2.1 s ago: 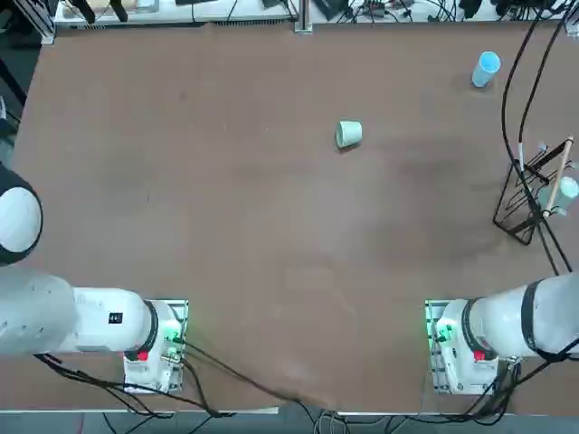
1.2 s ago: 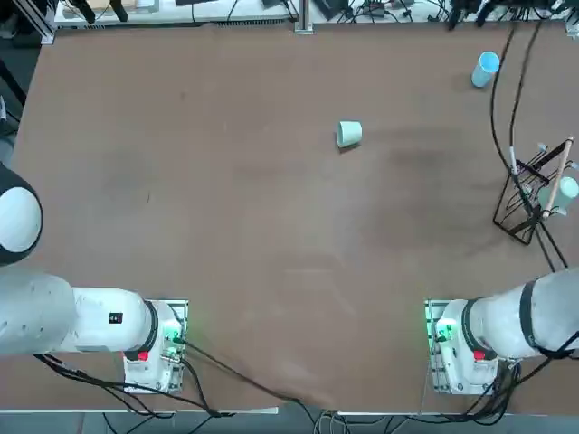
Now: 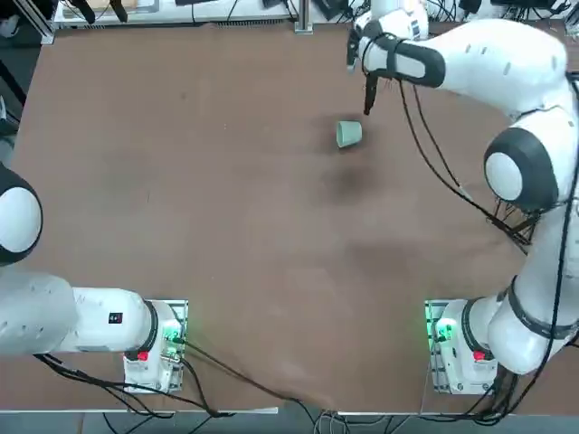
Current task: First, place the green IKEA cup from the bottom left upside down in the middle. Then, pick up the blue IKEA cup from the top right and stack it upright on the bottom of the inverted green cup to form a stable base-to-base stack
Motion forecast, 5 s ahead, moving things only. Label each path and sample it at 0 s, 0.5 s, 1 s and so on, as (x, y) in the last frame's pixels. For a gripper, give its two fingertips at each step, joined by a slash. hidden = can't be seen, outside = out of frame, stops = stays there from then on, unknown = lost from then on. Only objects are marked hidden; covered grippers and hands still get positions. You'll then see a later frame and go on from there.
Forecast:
green cup: (349, 134) (349, 134) (349, 134) (349, 134) (349, 134) (349, 133) (355, 126) (383, 107) (413, 101) hidden (441, 130)
right gripper: (366, 114)/(350, 71) (364, 128)/(348, 93) (361, 134)/(347, 103) (358, 140)/(345, 113) (356, 144)/(345, 119) (357, 145)/(345, 120) (364, 139)/(351, 115) (392, 119)/(379, 96) (426, 113)/(417, 91) (442, 123)/(438, 101) (439, 143)/(442, 118)

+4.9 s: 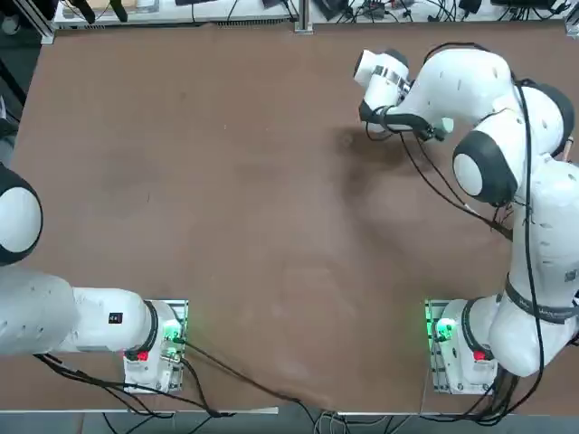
green cup: (441, 128) (441, 137) (443, 138) (441, 140) (436, 140) stops
right gripper: (440, 140)/(441, 116) (437, 151)/(444, 126) (441, 151)/(448, 127) (438, 153)/(445, 128) (434, 152)/(441, 126) (433, 146)/(440, 120) (431, 137)/(437, 110) (425, 108)/(436, 82) (449, 74)/(466, 54) (462, 60)/(483, 46) (475, 56)/(496, 45)

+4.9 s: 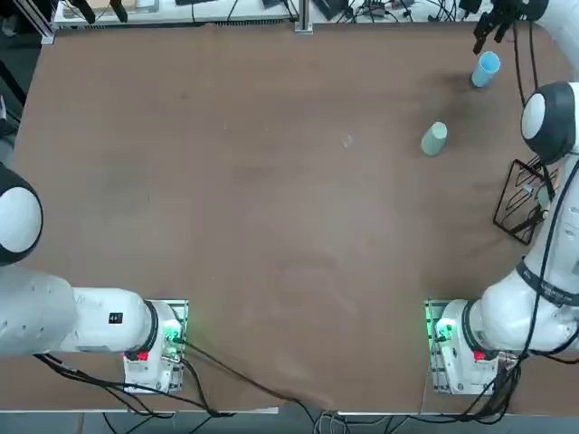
blue cup: (486, 69) (486, 69) (486, 69) (486, 69) (486, 69) (487, 70) (486, 61) (486, 53) (479, 44) (465, 66) (462, 87)
right gripper: (476, 53)/(498, 42) (471, 65)/(491, 54) (468, 74)/(487, 62) (469, 77)/(486, 66) (473, 77)/(485, 68) (476, 78)/(484, 70) (476, 69)/(484, 60) (477, 59)/(485, 50) (468, 48)/(477, 40) (452, 68)/(462, 61) (450, 87)/(460, 80)

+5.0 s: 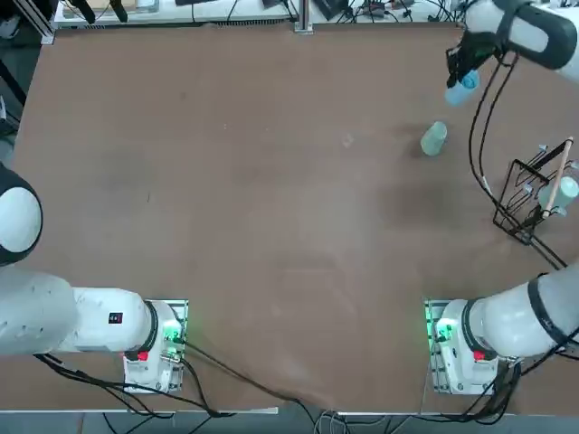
blue cup: (462, 87) (457, 101) (453, 110) (450, 115) (448, 119) (448, 121) (448, 122) (445, 119) stops
right gripper: (450, 87)/(460, 80) (444, 100)/(454, 94) (441, 109)/(451, 104) (439, 113)/(449, 108) (438, 117)/(448, 112) (437, 119)/(447, 114) (436, 121)/(447, 116) (430, 120)/(452, 116) (430, 117)/(454, 115) (432, 110)/(458, 106) (437, 97)/(463, 93)

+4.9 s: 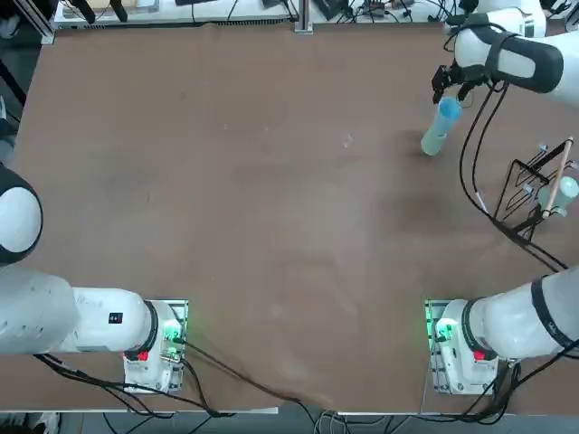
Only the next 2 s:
right gripper: (435, 103)/(460, 99) (444, 77)/(471, 74) (452, 52)/(481, 49) (459, 33)/(491, 30) (464, 25)/(497, 23)

